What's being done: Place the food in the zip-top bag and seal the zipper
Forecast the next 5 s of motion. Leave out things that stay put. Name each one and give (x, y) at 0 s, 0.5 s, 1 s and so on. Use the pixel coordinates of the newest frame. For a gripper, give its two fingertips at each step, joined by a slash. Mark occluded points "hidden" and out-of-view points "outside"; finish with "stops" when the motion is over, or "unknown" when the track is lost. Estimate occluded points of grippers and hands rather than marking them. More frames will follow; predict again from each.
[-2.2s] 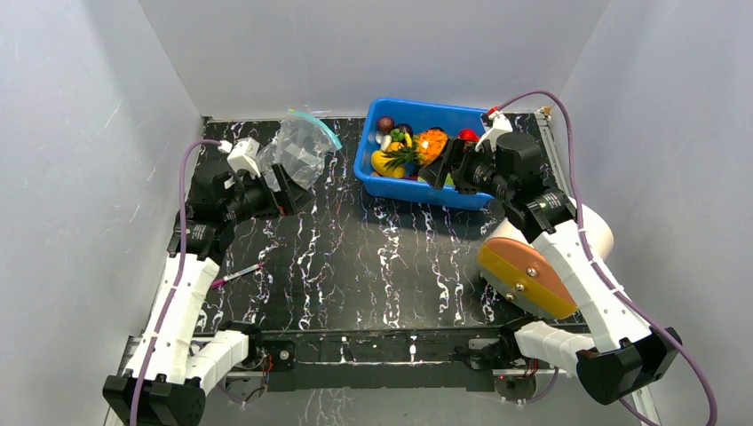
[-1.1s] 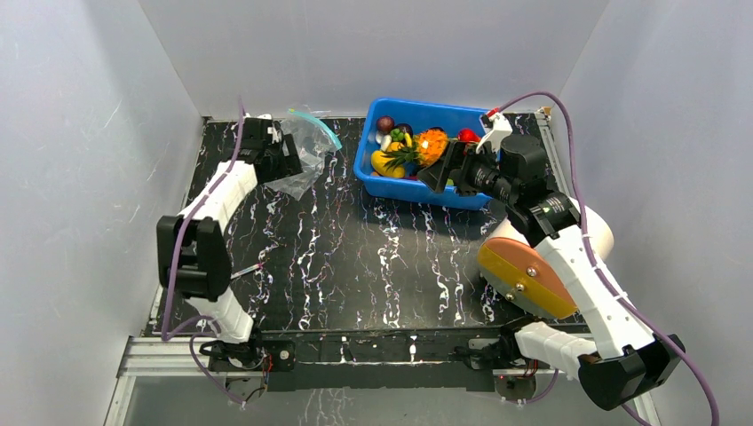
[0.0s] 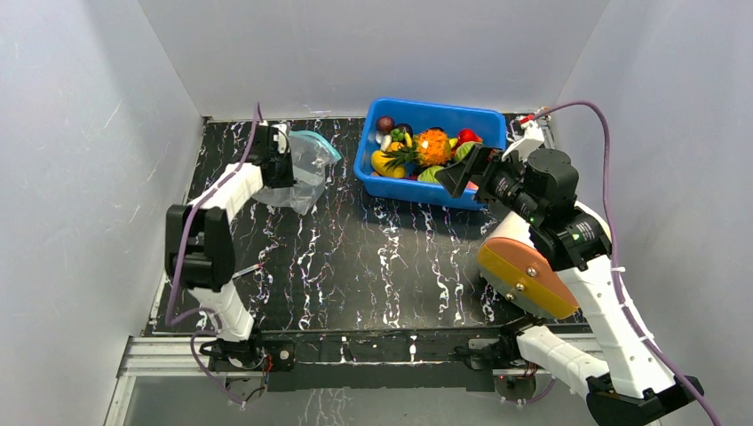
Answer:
clear zip-top bag with blue zipper: (296, 172) (313, 195) (342, 220) (352, 231) (359, 238) (362, 237) (370, 229) (369, 227) (356, 229) (345, 220) (336, 223)
robot's left gripper: (293, 183)/(293, 183) (305, 229)/(305, 229) (323, 235)/(323, 235) (330, 249)/(330, 249) (338, 255)/(338, 255) (337, 253)/(337, 253) (316, 213)/(337, 229) (330, 207)/(352, 205) (332, 214)/(347, 210) (329, 206)/(329, 206) (319, 206)/(319, 206)
robot's right gripper: (437, 173)/(467, 174) (436, 190)/(464, 194) (423, 196)/(441, 204) (422, 205)/(431, 210) (409, 199)/(420, 205) (406, 208)/(406, 208) (407, 199)/(407, 199) (387, 198)/(387, 198) (372, 206)/(372, 206) (372, 211)/(372, 211) (372, 218)/(381, 220)

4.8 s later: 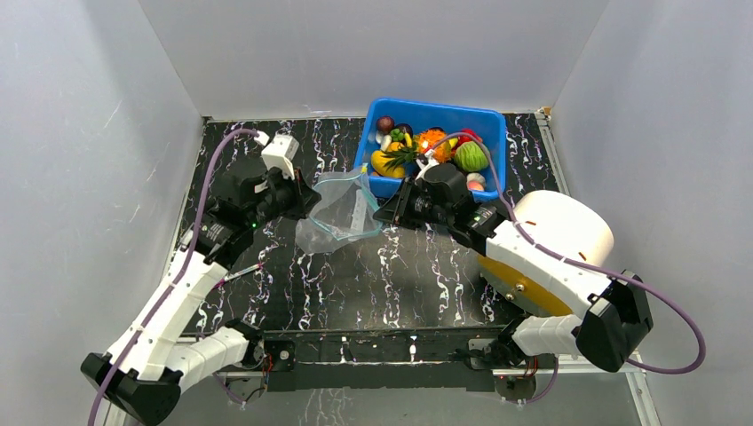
clear zip-top bag with blue zipper: (339, 213) (333, 232) (331, 235) (327, 237) (320, 241) (320, 243) (321, 244) (318, 243) (314, 238) (309, 233) (322, 235)
orange toy pineapple: (422, 149) (422, 149) (422, 149) (422, 149) (422, 149) (422, 149) (422, 147) (427, 136) (419, 129) (401, 149) (403, 197)
robot's left gripper: (319, 195)/(319, 195) (319, 224)/(319, 224) (316, 231)/(316, 231) (300, 215)/(300, 215) (300, 226)/(300, 226) (303, 230)/(303, 230) (304, 232)/(304, 232) (300, 232)/(300, 232) (294, 222)/(294, 222) (289, 205)/(289, 205) (316, 220)/(316, 220)
robot's right gripper: (374, 216)/(376, 216) (374, 200)/(396, 200) (408, 161)/(435, 165) (414, 143)/(432, 162) (398, 149)/(409, 169) (396, 150)/(402, 167) (399, 157)/(401, 163) (406, 151)/(406, 151) (403, 154)/(403, 154) (398, 192)/(398, 192) (408, 245)/(408, 245)

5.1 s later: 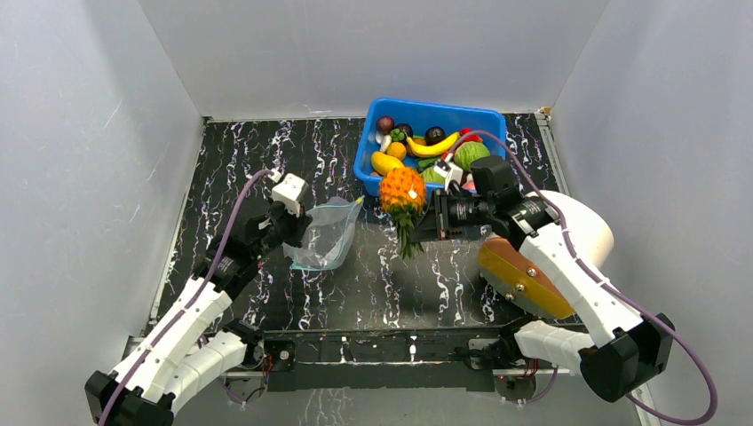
clear zip-top bag with blue zipper: (324, 235) (329, 239) (338, 237) (340, 231) (332, 229) (334, 229) (347, 216) (346, 207) (356, 258) (351, 242) (354, 243)
orange toy pineapple: (404, 204) (382, 236) (360, 268) (354, 269) (355, 256) (354, 245) (358, 222) (357, 208) (350, 266) (346, 236) (347, 243)
robot's left gripper: (312, 217)/(312, 217) (332, 227)/(332, 227) (338, 230)/(338, 230) (343, 237)/(343, 237) (344, 244)/(344, 244) (346, 247)/(346, 247) (348, 234)/(348, 234) (353, 229)/(353, 229) (348, 220)/(348, 220) stops
robot's right gripper: (408, 239)/(408, 239) (390, 270)/(390, 270) (366, 305)/(366, 305) (362, 301)/(362, 301) (357, 284)/(357, 284) (366, 263)/(366, 263) (373, 235)/(373, 235) (372, 224)/(372, 224) (369, 222)/(381, 220) (391, 236)/(406, 237) (391, 257)/(391, 257)

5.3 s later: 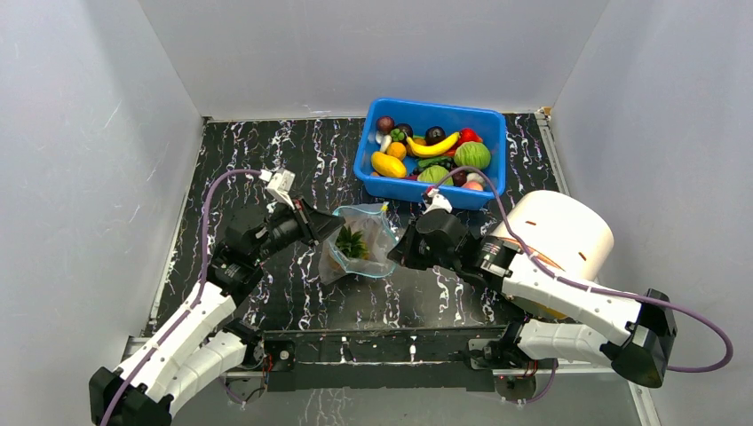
clear zip-top bag with blue zipper: (356, 244) (360, 243) (362, 245) (363, 246) (366, 247) (350, 242) (336, 242) (342, 253) (346, 260) stops
orange toy pineapple: (348, 247) (360, 253) (368, 258) (369, 259) (370, 260) (346, 254) (323, 251) (330, 257) stops
robot's left gripper: (344, 218)/(344, 218) (333, 215)/(334, 215) (328, 213)/(337, 220) (321, 200)/(338, 210) (329, 207)/(343, 218) (343, 211)/(343, 211) (333, 220)/(333, 220) (335, 230)/(335, 230) (336, 251)/(336, 251) stops
robot's right gripper: (389, 256)/(389, 256) (370, 242)/(370, 242) (371, 243)/(371, 243) (375, 246)/(375, 246) (378, 247)/(378, 247) (376, 239)/(376, 239) (373, 244)/(373, 244) (375, 223)/(387, 222) (410, 179)/(425, 177) (432, 160)/(450, 159) (423, 166)/(451, 165)

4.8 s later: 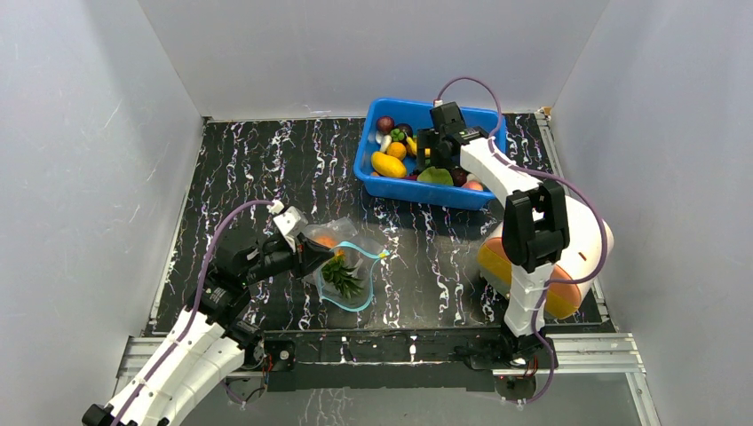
clear zip-top bag with blue zipper: (344, 261) (344, 261) (344, 261) (343, 260) (340, 257) (347, 253) (349, 244) (346, 238) (346, 239) (343, 238) (352, 240)
orange toy pineapple: (332, 261) (332, 261) (332, 261) (332, 260) (331, 259) (344, 257) (346, 252) (344, 247) (340, 247) (331, 244) (341, 251)
light green toy cabbage: (435, 180) (435, 180) (435, 179) (436, 174) (439, 165) (442, 163) (424, 174) (386, 204) (355, 227) (352, 236) (354, 224)
robot's left gripper: (334, 252)/(334, 252) (333, 251)/(333, 251) (333, 251)/(333, 251) (332, 249)/(332, 249) (331, 242)/(331, 242) (334, 219)/(334, 219) (332, 208)/(332, 208) (332, 206)/(332, 206) stops
robot's right gripper: (424, 165)/(451, 164) (420, 174)/(450, 173) (424, 173)/(446, 172) (427, 164)/(447, 164) (432, 153)/(452, 153) (437, 150)/(457, 151) (419, 166)/(435, 165) (374, 209)/(386, 205) (351, 221)/(364, 214) (349, 236)/(363, 227) (350, 220)/(366, 212)

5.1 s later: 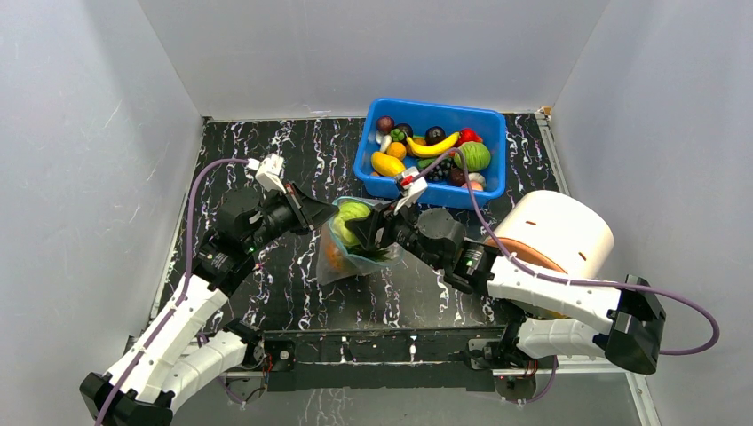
clear zip-top bag with blue zipper: (353, 240) (341, 236) (338, 242) (335, 248) (334, 250) (333, 250) (330, 255) (323, 262) (324, 268) stops
orange toy pineapple: (342, 252) (328, 244) (325, 250) (322, 256) (321, 257) (321, 257) (317, 259) (311, 262) (310, 267) stops
light green toy cabbage: (354, 222) (357, 222) (355, 230) (353, 238) (353, 241) (353, 243) (349, 248) (343, 257) (342, 263) stops
robot's left gripper: (337, 207)/(337, 207) (339, 208)/(339, 208) (339, 211)/(339, 211) (337, 215)/(337, 215) (336, 218)/(336, 218) (335, 217)/(335, 217) (329, 212)/(329, 212) (320, 213)/(320, 213) (323, 234)/(323, 234) (325, 242)/(325, 242) (325, 242)/(325, 242)
robot's right gripper: (349, 220)/(364, 212) (355, 220)/(371, 212) (340, 209)/(371, 196) (355, 211)/(372, 204) (368, 246)/(384, 241) (372, 251)/(386, 249) (363, 243)/(366, 242) (362, 223)/(374, 220) (402, 161)/(418, 159) (405, 147)/(415, 142) (408, 138)/(417, 134)

